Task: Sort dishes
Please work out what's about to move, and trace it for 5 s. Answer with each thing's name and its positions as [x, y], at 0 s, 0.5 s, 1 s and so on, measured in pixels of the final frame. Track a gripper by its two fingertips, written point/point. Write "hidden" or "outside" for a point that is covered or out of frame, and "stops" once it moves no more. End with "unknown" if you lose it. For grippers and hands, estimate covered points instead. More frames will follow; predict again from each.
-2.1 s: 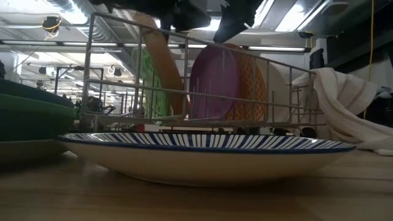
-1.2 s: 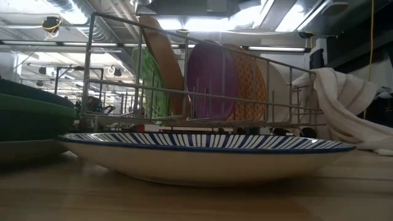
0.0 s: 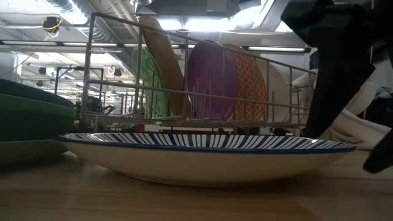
blue and white striped plate: [206, 157] [196, 152] [178, 145] [188, 122] [185, 90] [181, 59] [198, 37] [227, 29] [231, 18] [246, 3] [241, 0]
left gripper: outside outside outside outside outside outside [116, 28]/[133, 10] [137, 10]/[146, 4] [139, 0]/[147, 0] outside outside
right gripper: [309, 136]/[367, 170] [287, 134]/[316, 168] [265, 134]/[271, 162] [264, 120]/[264, 141] outside outside outside outside outside outside outside

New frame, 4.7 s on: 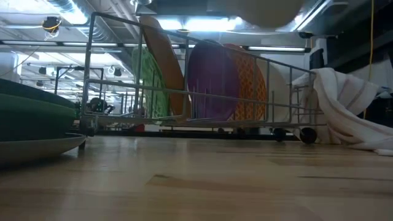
blue and white striped plate: [258, 0] [230, 0] [211, 0] [187, 0] [163, 0] [161, 0] [178, 17] [171, 40] [174, 54] [177, 69] [185, 76]
left gripper: outside outside outside outside outside outside outside [150, 14]/[158, 11] [151, 21]/[161, 19] [152, 29]/[165, 26] [147, 27]/[165, 27]

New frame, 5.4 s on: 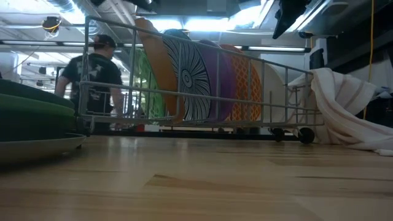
brown plate: [161, 69] [161, 69] [161, 69] [161, 69] [161, 69] [163, 68] [162, 64] [163, 60] [164, 58] [166, 61] [166, 67]
left gripper: [139, 5]/[154, 10] outside outside outside [132, 28]/[145, 19] [141, 29]/[153, 20] [149, 27]/[156, 21] [152, 22]/[158, 18] [155, 18]/[160, 16] [159, 24]/[165, 21] [158, 33]/[164, 30]
right gripper: [274, 37]/[277, 17] [277, 33]/[279, 21] [273, 31]/[275, 22] [269, 30]/[272, 23] stops

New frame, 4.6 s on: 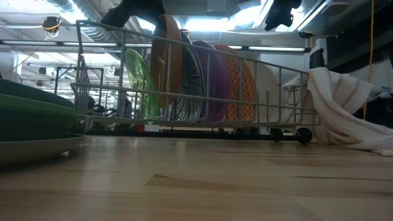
brown plate: [166, 63] [166, 68] [166, 72] [159, 79] stops
left gripper: [160, 27]/[165, 24] [158, 35]/[164, 31] [157, 38]/[163, 34] [145, 51]/[151, 48] [138, 49]/[146, 46] [128, 42]/[139, 38] outside outside outside outside [3, 92]/[0, 98]

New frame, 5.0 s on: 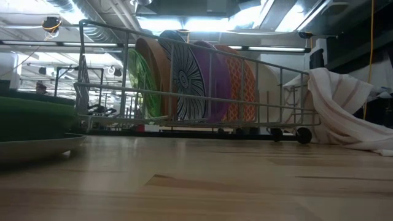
white plate: hidden hidden hidden hidden [13, 72] [16, 61] [20, 58] [23, 56] [27, 53] stops
dark green plate: [20, 103] [21, 103] [21, 103] [21, 102] [19, 102] [19, 102] [20, 102] [21, 101] [22, 101] [28, 99] [32, 94]
green deep plate: [20, 119] [21, 119] [21, 119] [21, 119] [19, 118] [19, 118] [20, 118] [21, 118] [23, 118] [29, 117] [33, 115]
right gripper: outside outside outside outside outside outside outside outside [48, 34]/[46, 20] [42, 68]/[46, 56] [28, 44]/[32, 38]

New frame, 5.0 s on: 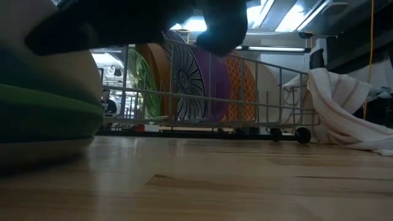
white plate: [28, 54] [31, 53] [36, 50] [39, 41] [37, 29] [42, 14] [52, 0] hidden [135, 0] [116, 3] [111, 20]
dark green plate: [32, 94] [34, 93] [36, 91] [35, 88] [32, 84] stops
right gripper: [28, 44]/[32, 38] [25, 35]/[29, 30] [25, 22]/[30, 17] [28, 10]/[33, 6] outside outside outside outside outside outside outside

